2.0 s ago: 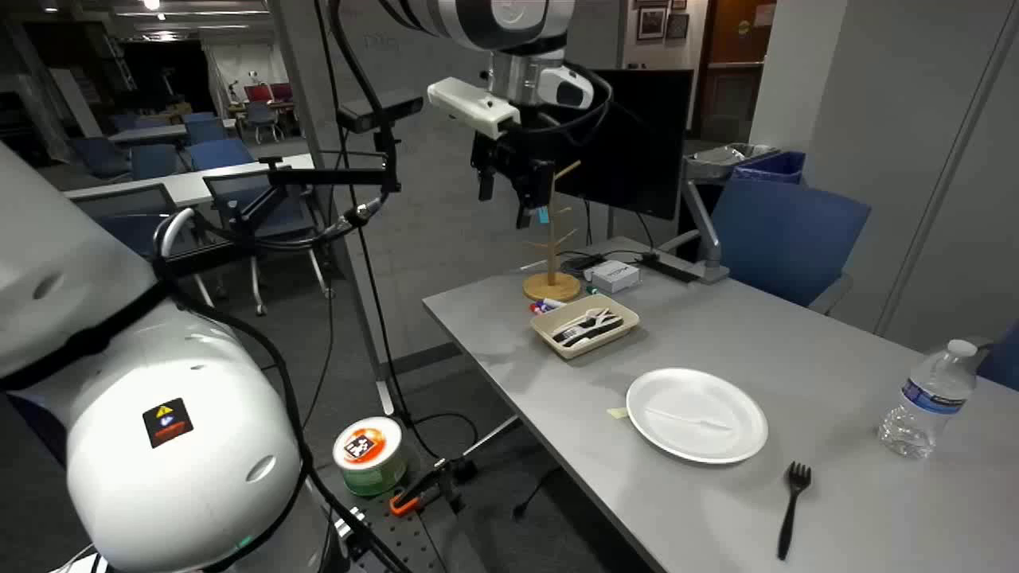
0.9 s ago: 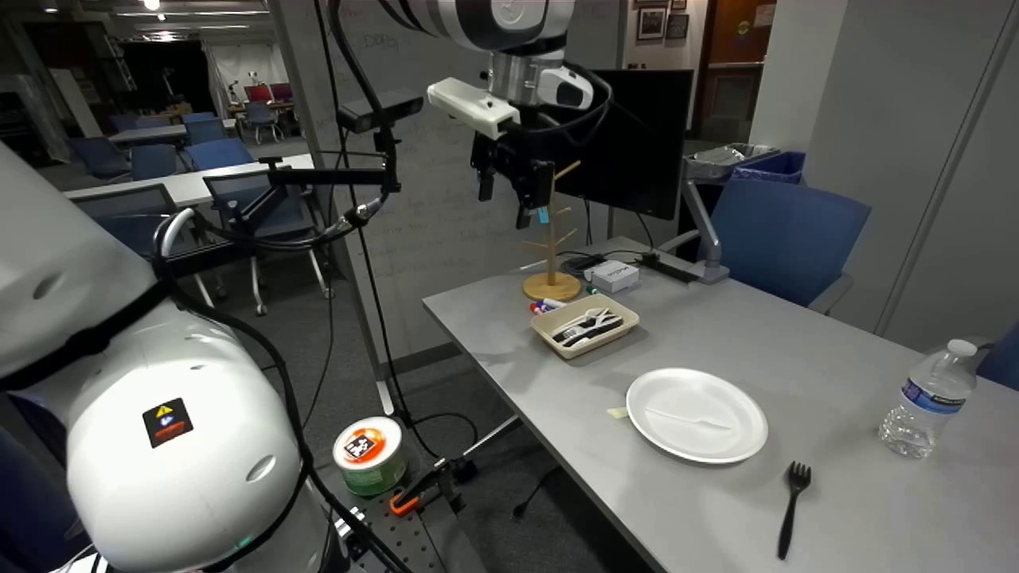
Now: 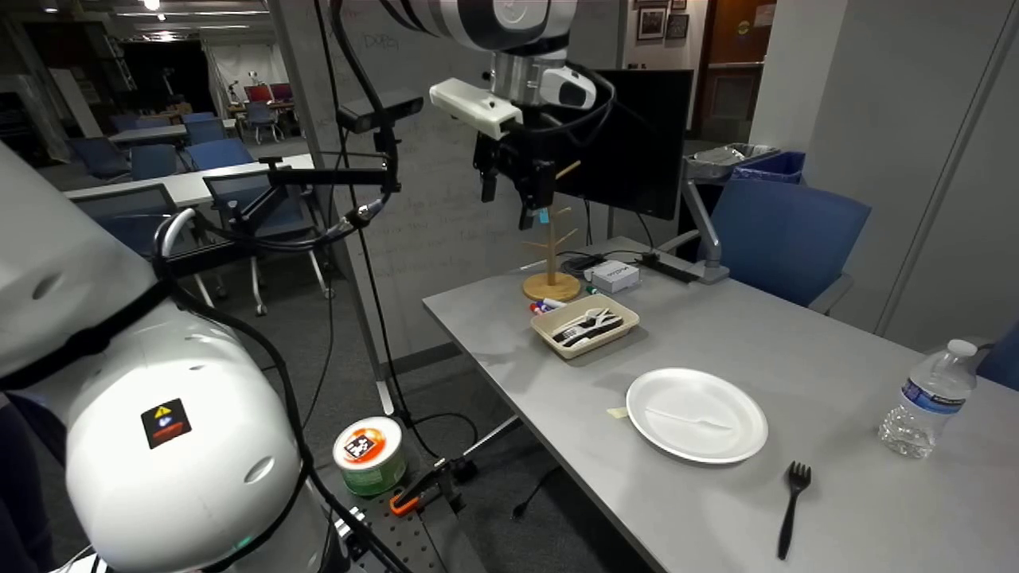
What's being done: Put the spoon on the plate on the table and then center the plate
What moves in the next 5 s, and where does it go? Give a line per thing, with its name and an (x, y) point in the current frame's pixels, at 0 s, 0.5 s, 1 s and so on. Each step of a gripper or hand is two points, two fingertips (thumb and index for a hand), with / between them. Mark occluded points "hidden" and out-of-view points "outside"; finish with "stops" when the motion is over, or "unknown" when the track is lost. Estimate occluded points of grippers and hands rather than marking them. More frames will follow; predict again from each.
gripper: (526, 227)/(491, 202) (573, 230)/(535, 210) (627, 241)/(591, 221) (634, 248)/(600, 227) (634, 251)/(602, 229) (654, 271)/(633, 236) (688, 302)/(676, 262) (697, 347)/(698, 308) (696, 353)/(700, 315) (695, 366)/(699, 328) (705, 382)/(706, 345)

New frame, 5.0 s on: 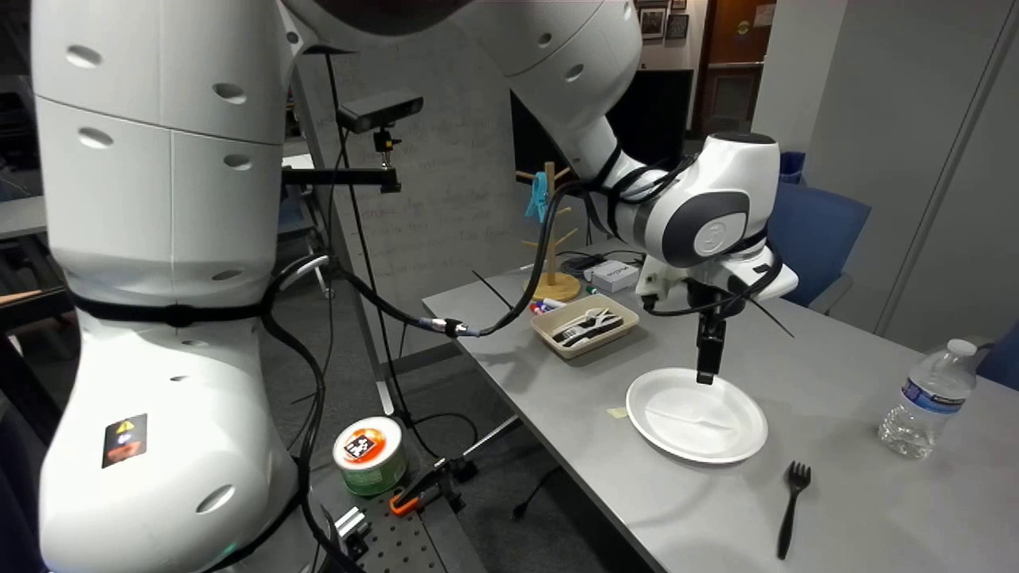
white plastic spoon: (691, 420) (691, 420) (691, 420) (691, 420) (691, 420) (692, 417) (694, 407) (688, 398) (672, 377) (652, 358) (627, 351)
human hand: outside outside outside outside outside outside (97, 264)/(127, 274) (86, 228)/(130, 244) (62, 202)/(118, 209) (37, 180)/(98, 178) (39, 159)/(94, 157)
gripper: (705, 382)/(706, 345) (719, 396)/(721, 359) (717, 415)/(719, 377) (721, 431)/(724, 394) (714, 440)/(717, 403) (710, 437)/(712, 412) (716, 419)/(716, 413) (714, 413)/(714, 412) (693, 384)/(693, 383) (690, 366)/(690, 365) (646, 350)/(645, 349)

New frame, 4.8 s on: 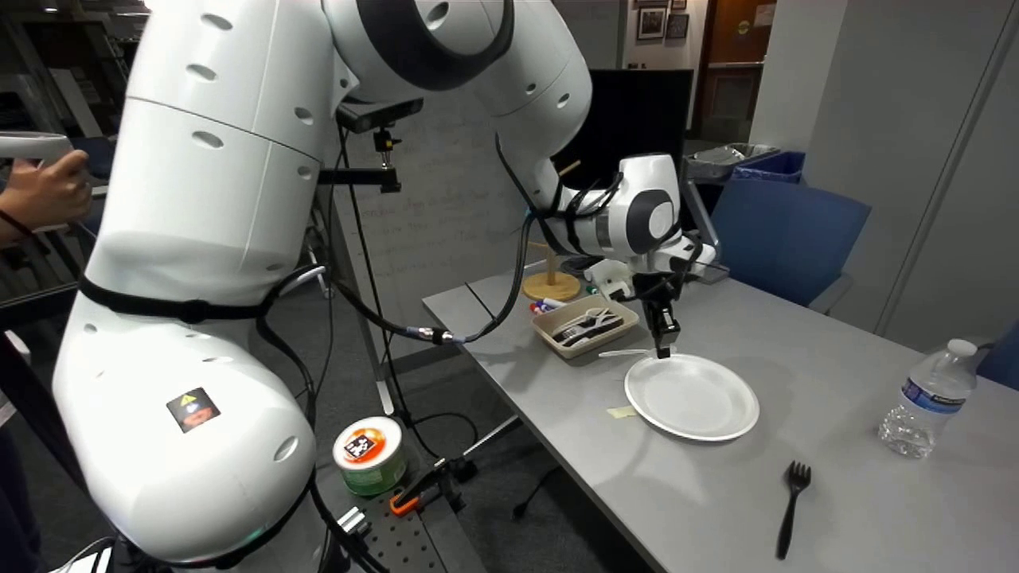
white plastic spoon: (635, 352) (615, 351) (603, 349) (607, 347) (615, 344) (613, 348) (621, 363) stops
human hand: (22, 161)/(84, 156) (64, 157)/(109, 159) (100, 154)/(134, 159) (115, 151)/(145, 160) (121, 151)/(154, 153) (124, 153)/(157, 154) (121, 157)/(161, 151) (110, 166)/(160, 148) (95, 189)/(150, 179) (80, 213)/(140, 209) (80, 232)/(126, 244)
gripper: (664, 356)/(664, 356) (628, 350)/(627, 350) (629, 350)/(628, 349) (631, 347)/(630, 347) (639, 342)/(638, 342) (635, 346)/(634, 346) (639, 348)/(628, 342) (651, 348)/(622, 333) (665, 344)/(635, 326) (697, 344)/(665, 325) (709, 374)/(677, 349)

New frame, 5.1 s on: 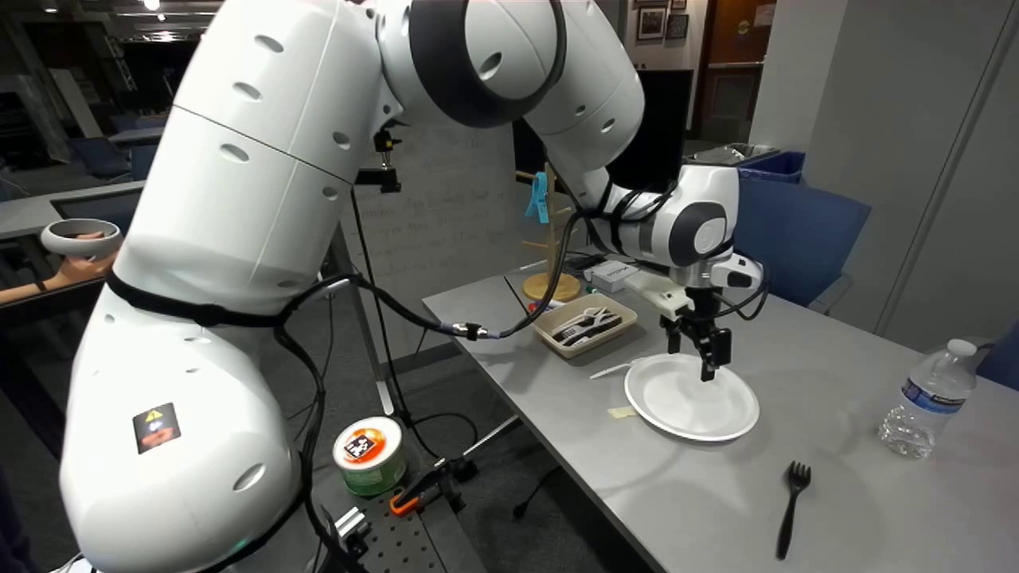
white round plate: (691, 396) (691, 396) (695, 403) (699, 411) (703, 417) stops
human hand: (80, 236)/(124, 248) (83, 253)/(121, 266) (58, 256)/(106, 266) (31, 257)/(89, 264) (8, 256)/(76, 260) (9, 242)/(83, 242) (32, 251)/(91, 262) (54, 259)/(99, 282) (57, 266)/(102, 291) (28, 262)/(93, 270) (13, 251)/(78, 259)
gripper: (707, 378)/(676, 353) (697, 402)/(668, 375) (701, 421)/(672, 392) (703, 438)/(676, 406) (708, 455)/(681, 419) (689, 457)/(663, 421) (690, 431)/(660, 400) (700, 438)/(670, 406) (696, 453)/(668, 419) (694, 455)/(667, 421) (686, 458)/(659, 424)

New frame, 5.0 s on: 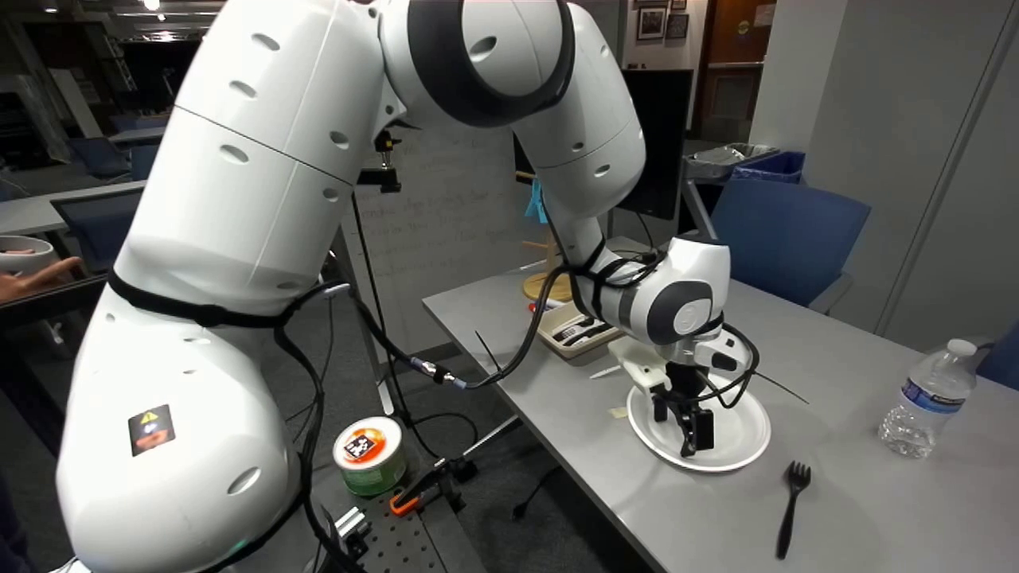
white round plate: (699, 422) (687, 420) (676, 421) (682, 423) stops
human hand: (13, 251)/(78, 259) (5, 212)/(66, 218) (0, 191)/(57, 196) outside outside outside outside outside outside outside outside
gripper: (686, 458)/(659, 424) (671, 454)/(647, 421) (647, 424)/(626, 396) (653, 399)/(628, 376) (640, 385)/(614, 362) (613, 364)/(586, 343) (607, 334)/(575, 316) (606, 313)/(571, 297) stops

